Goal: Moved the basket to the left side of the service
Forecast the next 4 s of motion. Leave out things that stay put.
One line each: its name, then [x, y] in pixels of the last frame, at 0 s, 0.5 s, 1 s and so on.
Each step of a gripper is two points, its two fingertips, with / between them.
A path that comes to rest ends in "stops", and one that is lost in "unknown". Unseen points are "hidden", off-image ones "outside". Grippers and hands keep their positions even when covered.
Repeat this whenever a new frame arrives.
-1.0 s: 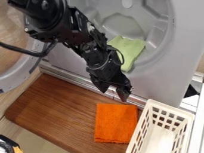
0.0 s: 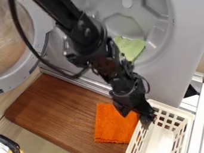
white plastic basket: [160, 136] [160, 136] [160, 136] [160, 136] [139, 129] [107, 118] [74, 108] [68, 110] [63, 111]
black robot gripper: [125, 117]/[146, 129] [133, 130]/[144, 136] [138, 133]/[142, 135] [138, 133]/[143, 135] [119, 122]/[123, 125] [87, 111]/[92, 113] [56, 102]/[61, 104] [50, 102]/[60, 106] [44, 103]/[60, 108]

